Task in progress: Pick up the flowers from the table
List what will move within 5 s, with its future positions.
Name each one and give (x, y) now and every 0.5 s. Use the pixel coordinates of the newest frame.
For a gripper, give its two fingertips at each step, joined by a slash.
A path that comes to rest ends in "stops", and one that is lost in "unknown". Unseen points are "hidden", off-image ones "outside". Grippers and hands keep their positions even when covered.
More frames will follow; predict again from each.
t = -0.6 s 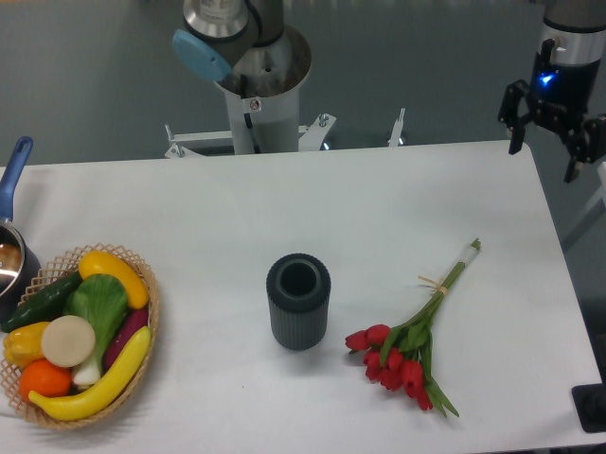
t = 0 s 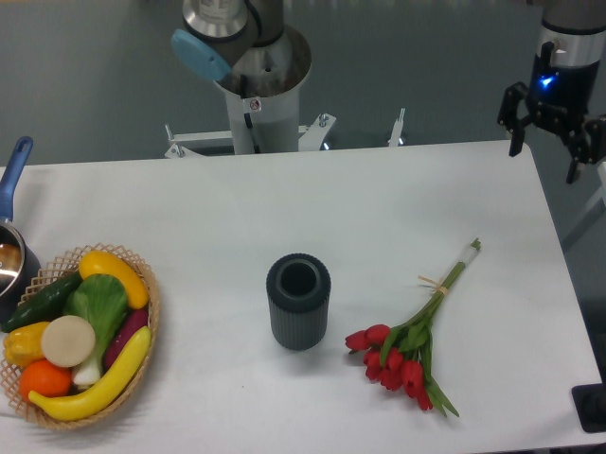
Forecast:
bunch of red tulips: (416, 333) (416, 333) (416, 333) (416, 333) (416, 333) (416, 333) (416, 333) (416, 333) (416, 333) (416, 333) (448, 326)
gripper: (572, 178)/(518, 155) (558, 190)/(498, 170) (518, 230)/(461, 208) (489, 282)/(436, 260) (470, 316)/(419, 293) (459, 336)/(410, 312) (449, 338)/(401, 314) (435, 337)/(389, 313) (431, 342)/(390, 320) (421, 340)/(401, 329) (457, 333)/(438, 324)

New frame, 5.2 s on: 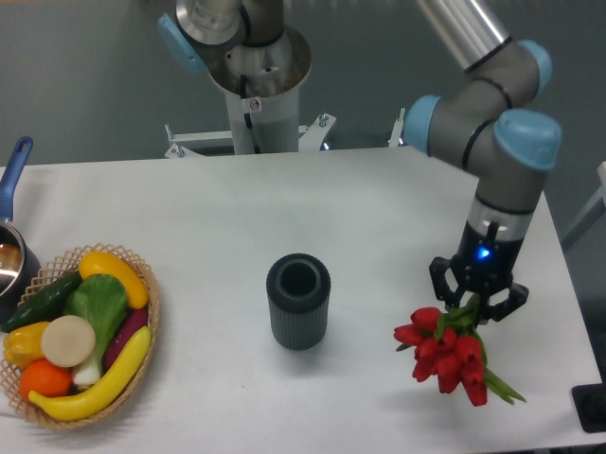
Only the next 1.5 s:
bunch of red tulips: (465, 323) (489, 300) (510, 276) (522, 262)
gripper: (475, 331)/(453, 322) (489, 316)/(463, 307) (519, 285)/(490, 276) (521, 284)/(493, 275)

